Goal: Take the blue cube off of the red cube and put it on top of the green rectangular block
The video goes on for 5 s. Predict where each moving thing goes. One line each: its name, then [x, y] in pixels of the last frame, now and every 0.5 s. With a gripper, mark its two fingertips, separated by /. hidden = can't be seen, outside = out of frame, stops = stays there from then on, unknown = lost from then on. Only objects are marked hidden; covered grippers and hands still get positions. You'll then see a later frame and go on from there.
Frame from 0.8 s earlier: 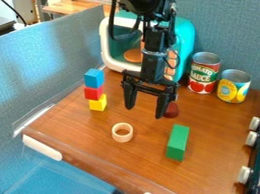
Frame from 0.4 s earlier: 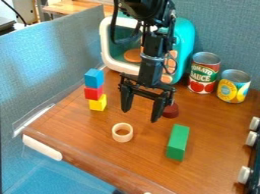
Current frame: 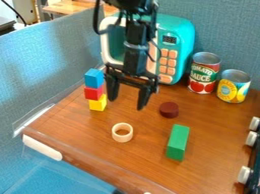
blue cube: [94, 78] [94, 78] [94, 78] [94, 78] [93, 78] [90, 77] [91, 72] [119, 78] [178, 97] [191, 115] [188, 120]
black robot gripper: [112, 100]/[140, 109] [91, 85]/[119, 92] [78, 77]/[105, 82] [77, 78]/[103, 82] [78, 79]/[100, 83] [79, 81]/[97, 83] [80, 76]/[98, 79] [108, 81]/[126, 85] [165, 100]/[185, 108] [177, 117]/[198, 125] [174, 121]/[196, 130]

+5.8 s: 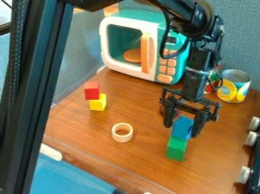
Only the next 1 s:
black robot gripper: [168, 127]/[193, 136] [160, 114]/[191, 125] [151, 94]/[182, 103]

